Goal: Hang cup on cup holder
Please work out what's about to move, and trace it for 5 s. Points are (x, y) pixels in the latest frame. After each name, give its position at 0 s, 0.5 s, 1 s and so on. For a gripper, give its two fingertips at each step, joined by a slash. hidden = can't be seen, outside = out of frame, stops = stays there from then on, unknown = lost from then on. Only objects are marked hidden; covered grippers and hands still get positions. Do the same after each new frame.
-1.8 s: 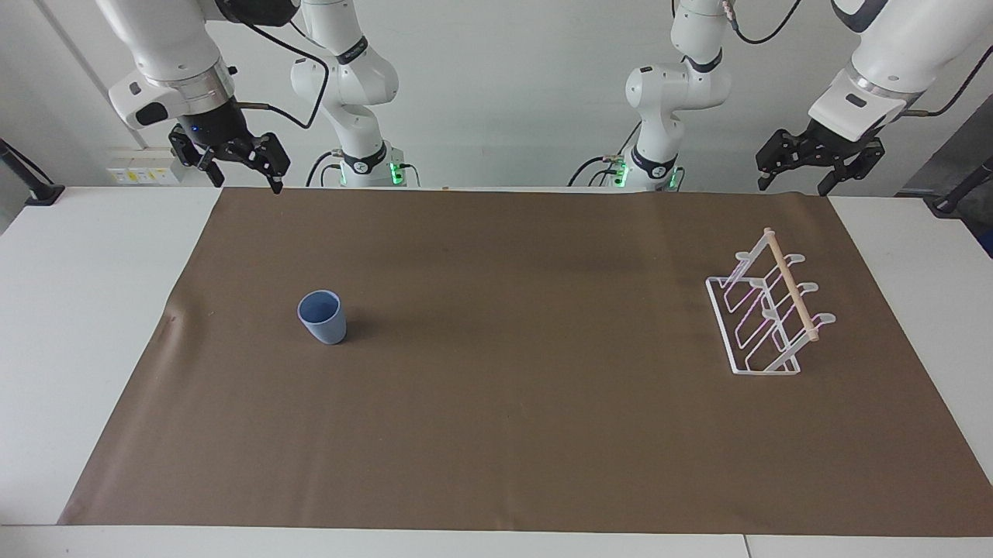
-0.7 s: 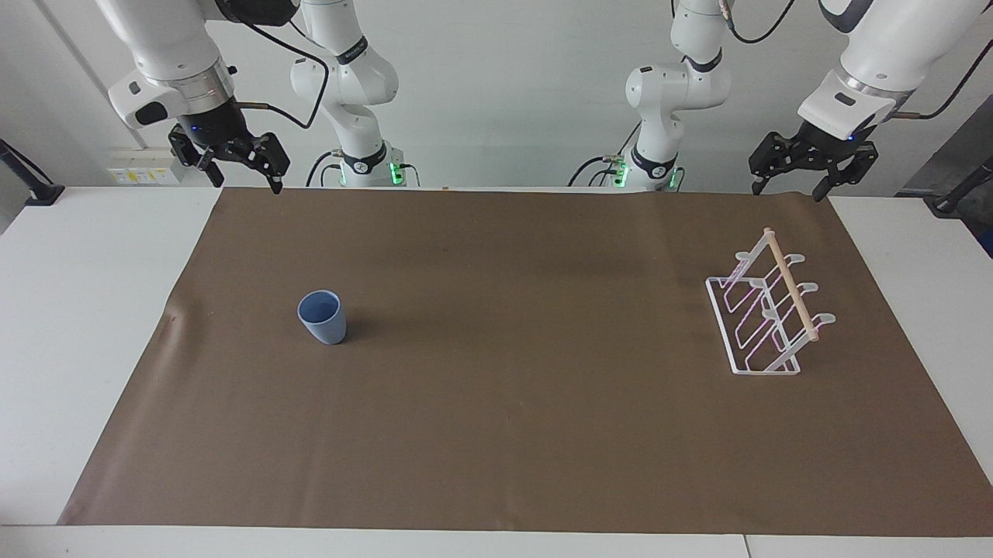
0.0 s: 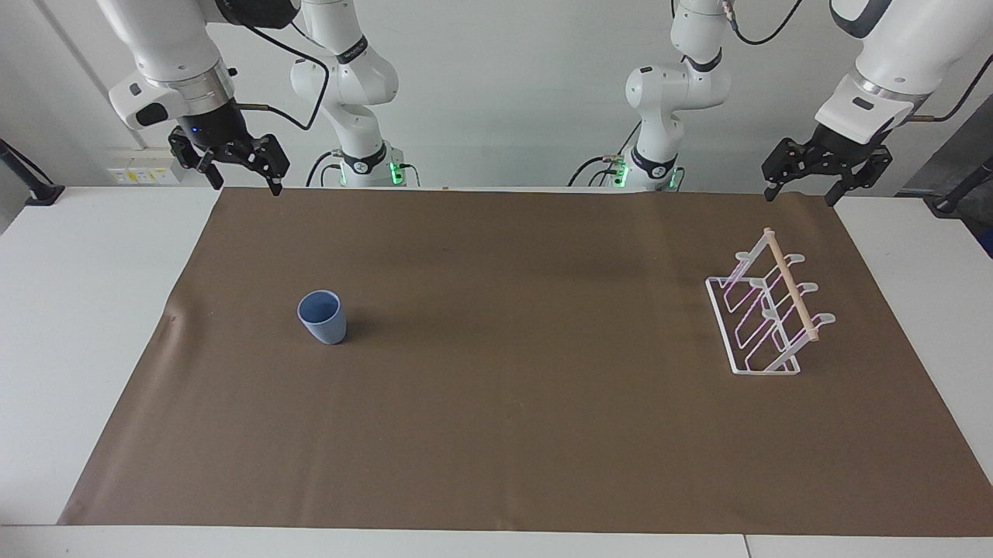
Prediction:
blue plastic cup: (323, 316) (323, 316) (323, 316) (323, 316) (321, 317) (341, 307) (369, 292) (417, 263) (495, 223) (543, 211) (565, 205)
robot's left gripper: (775, 197)/(831, 200) (775, 197)/(831, 200) (775, 197)/(831, 200) (775, 197)/(831, 200) (775, 197)/(831, 200) (775, 197)/(831, 200) (775, 197)/(831, 200) (804, 195)/(859, 197) (760, 202)/(796, 190) (709, 202)/(717, 176) (678, 203)/(660, 168)
robot's right gripper: (237, 243)/(289, 245) (260, 296)/(307, 296) (267, 314)/(313, 312) (281, 316)/(311, 314) (299, 316)/(302, 316) (305, 304)/(307, 304) (364, 284)/(366, 283) (436, 244)/(436, 243) (492, 228)/(492, 227) (532, 222)/(532, 221) (545, 218)/(545, 216)

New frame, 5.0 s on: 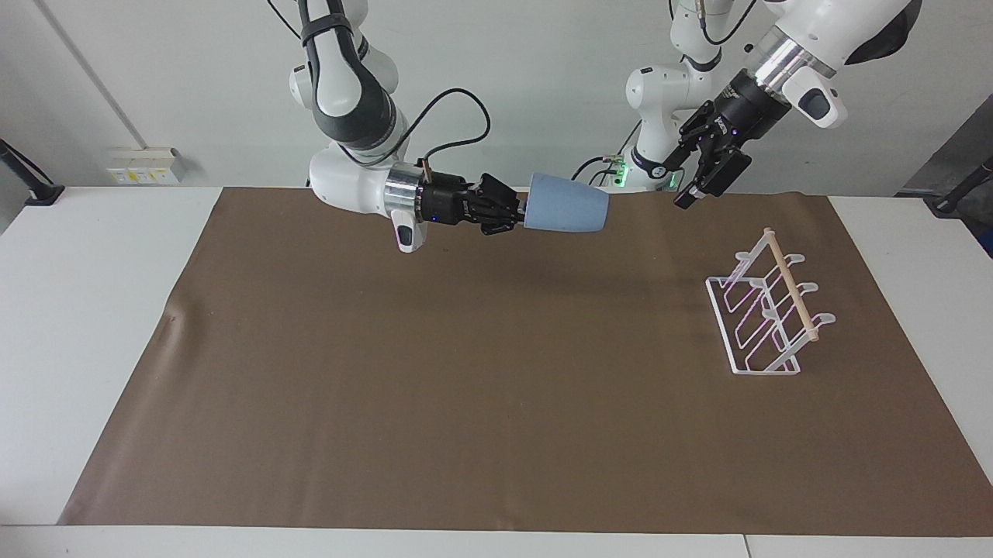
blue plastic cup: (565, 205) (573, 205) (573, 205) (572, 205) (571, 204) (564, 201) (545, 194) (554, 199) (599, 218) (675, 242) (716, 256)
robot's left gripper: (678, 203)/(660, 168) (631, 200)/(609, 165) (608, 216)/(588, 179) (592, 226)/(576, 188) (584, 228)/(569, 190) (574, 225)/(565, 196) (555, 218)/(550, 190) (573, 226)/(566, 198) (634, 252)/(641, 227) (692, 262)/(714, 240) (721, 277)/(753, 256)
robot's right gripper: (545, 218)/(545, 216) (550, 217)/(550, 216) (549, 218)/(550, 216) (549, 218)/(549, 216) (549, 217)/(549, 215) (543, 216)/(544, 214) (538, 225)/(542, 203) (512, 241)/(527, 213) (444, 262)/(475, 243) (343, 281)/(387, 273) (281, 268)/(331, 266)

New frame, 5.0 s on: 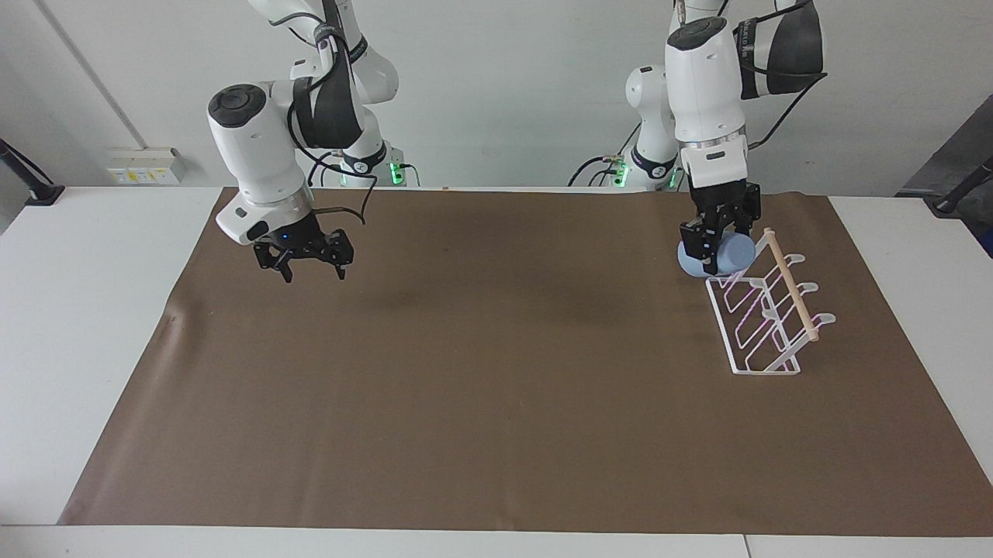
blue plastic cup: (715, 256) (770, 290) (785, 293) (777, 298) (771, 314) (762, 325) (756, 333) stops
robot's left gripper: (720, 276)/(753, 256) (764, 304)/(799, 289) (778, 306)/(816, 293) (767, 318)/(803, 308) (766, 327)/(802, 318) (767, 331)/(802, 322) (762, 329)/(806, 318) (750, 322)/(797, 306) (694, 278)/(738, 260) (660, 229)/(707, 215) (654, 221)/(703, 213)
robot's right gripper: (281, 268)/(332, 267) (228, 211)/(282, 217) (225, 202)/(278, 210) (225, 204)/(278, 210) (229, 203)/(283, 209) (229, 197)/(283, 203) (229, 197)/(283, 203) (230, 196)/(284, 202) (230, 196)/(284, 202) (229, 195)/(283, 202) (225, 186)/(280, 192)

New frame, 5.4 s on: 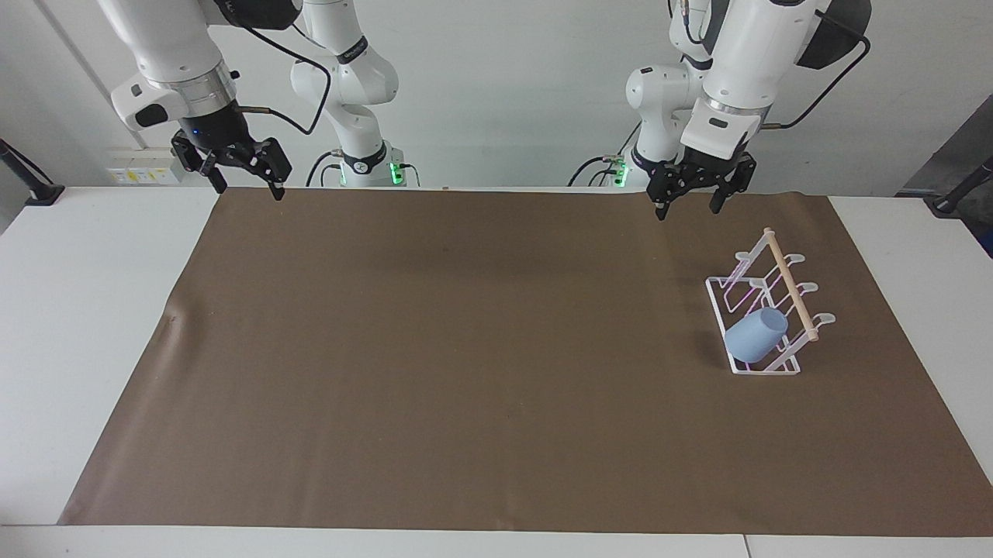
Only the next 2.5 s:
robot's left gripper: (668, 215)/(718, 209) (721, 203)/(774, 201) (767, 187)/(819, 188) (781, 179)/(834, 181) (799, 176)/(855, 179) (803, 172)/(859, 176)

